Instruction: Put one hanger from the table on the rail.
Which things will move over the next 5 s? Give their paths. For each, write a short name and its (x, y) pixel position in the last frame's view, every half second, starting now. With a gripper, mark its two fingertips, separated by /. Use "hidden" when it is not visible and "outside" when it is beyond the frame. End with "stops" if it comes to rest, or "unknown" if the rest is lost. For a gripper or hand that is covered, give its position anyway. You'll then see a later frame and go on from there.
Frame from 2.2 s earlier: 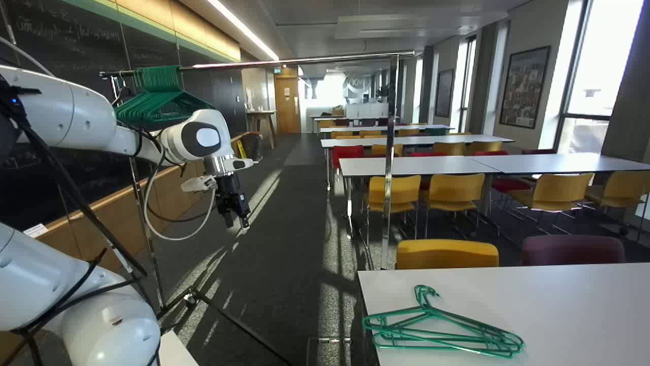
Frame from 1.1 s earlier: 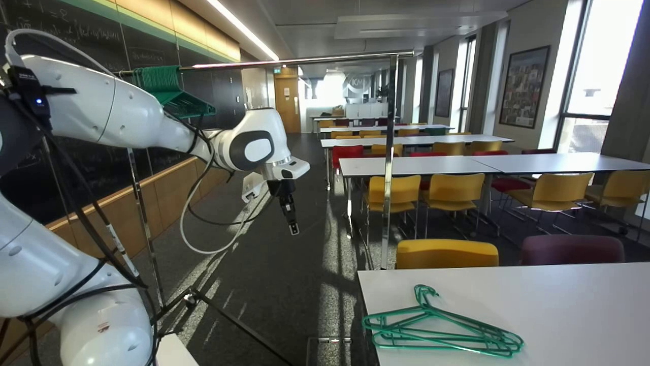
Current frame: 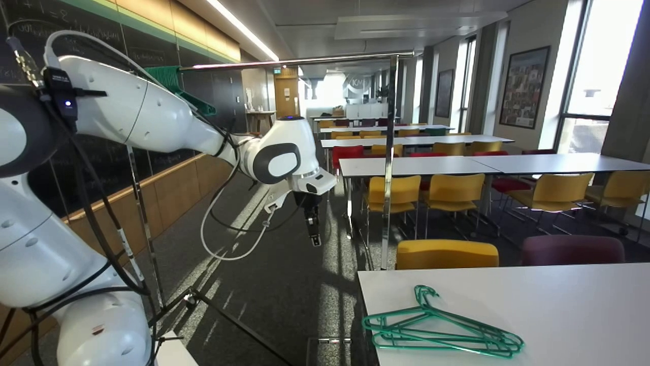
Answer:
gripper: (319, 244)/(318, 225) (351, 265)/(355, 243) (378, 283)/(381, 260) (379, 282)/(382, 260) (387, 301)/(392, 278) (407, 319)/(411, 296) (417, 333)/(423, 310) (427, 341)/(432, 318) (429, 349)/(434, 327) (428, 351)/(433, 328) (425, 358)/(430, 336)

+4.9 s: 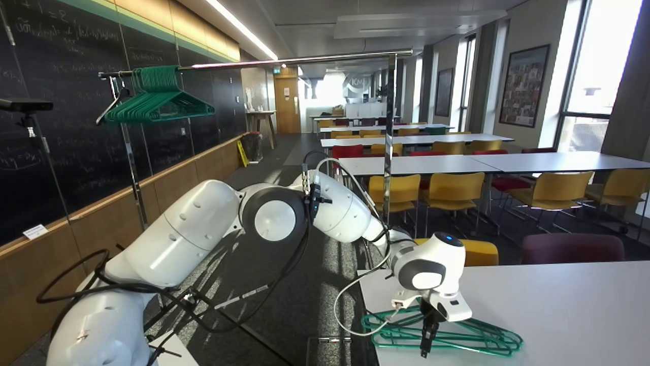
green plastic hanger: (438, 326) (439, 331) (438, 332) (438, 332) (438, 329) (439, 324) (446, 316) (440, 282) (434, 248) (421, 219) (395, 201)
gripper: (425, 357)/(430, 334) (428, 356)/(431, 342) (431, 350)/(431, 348) (431, 350)/(431, 348) (433, 347)/(433, 344) (436, 339)/(436, 337) (436, 327)/(437, 325) (434, 309)/(435, 306) (427, 272)/(428, 269) (401, 238)/(401, 235) (384, 223)/(384, 220)

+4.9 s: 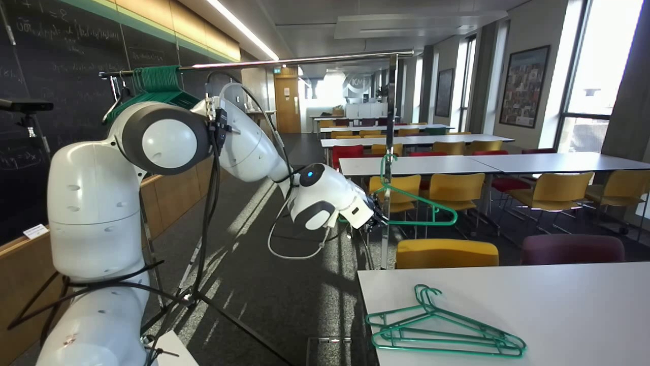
green plastic hanger: (398, 200) (376, 205) (355, 215) (337, 218) (310, 212) (307, 195) (308, 186) (309, 177) (308, 176) (309, 180) (307, 168)
gripper: (386, 223)/(386, 220) (366, 225)/(366, 222) (352, 234)/(352, 231) (339, 238)/(338, 236) (316, 232)/(315, 230) (314, 219)/(313, 216) (313, 209)/(313, 206) (315, 198)/(314, 195) (318, 197)/(317, 194) (320, 199)/(318, 197) (320, 202)/(318, 199)

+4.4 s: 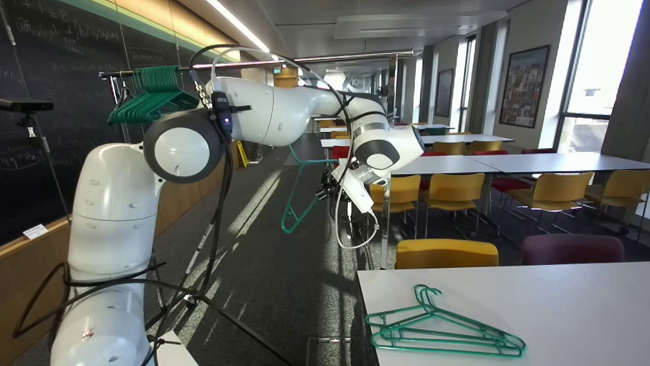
green plastic hanger: (310, 182) (307, 170) (305, 158) (299, 142) (291, 129) (284, 115) (282, 102) (281, 93) (281, 88) stops
gripper: (320, 199)/(318, 197) (320, 202)/(318, 199) (318, 196)/(316, 194) (310, 156)/(309, 154) (295, 153)/(294, 151) (289, 143)/(288, 141) (288, 130)/(287, 127) (282, 117)/(281, 115) (275, 114)/(275, 112) (278, 110)/(278, 107) (284, 110)/(284, 107)

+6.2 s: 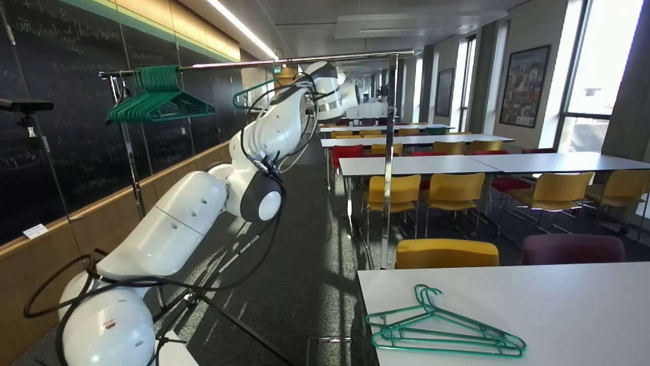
green plastic hanger: (275, 87) (276, 83) (276, 79) (277, 84) (284, 87) (283, 83) (288, 77) (290, 83) (291, 87) stops
gripper: (272, 113)/(271, 111) (272, 110)/(272, 107) (276, 106)/(275, 104) (277, 109)/(276, 107) (285, 113)/(285, 110) (282, 108)/(282, 106) (288, 103)/(288, 101) (289, 109)/(289, 107) (290, 113)/(290, 110) (291, 119)/(290, 109) (293, 115)/(288, 93)

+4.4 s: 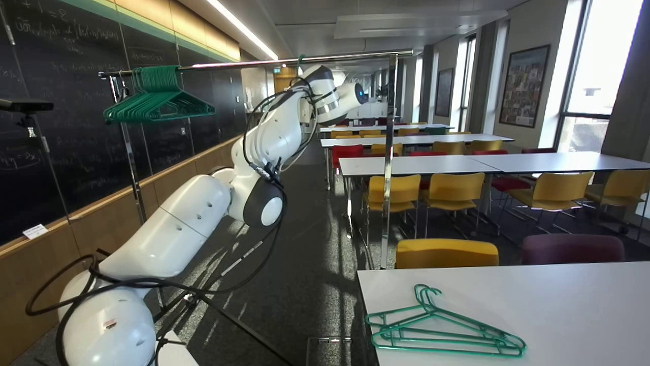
green plastic hanger: (294, 94) (294, 89) (299, 91) (305, 94) (307, 95) stops
gripper: (291, 119)/(291, 112) (291, 115)/(287, 95) (297, 117)/(292, 95) (300, 122)/(295, 100) (314, 132)/(307, 111) (342, 122)/(335, 101) (352, 141)/(341, 124) (341, 162)/(328, 147) (333, 167)/(319, 153) (340, 190)/(325, 177) (343, 217)/(329, 205)

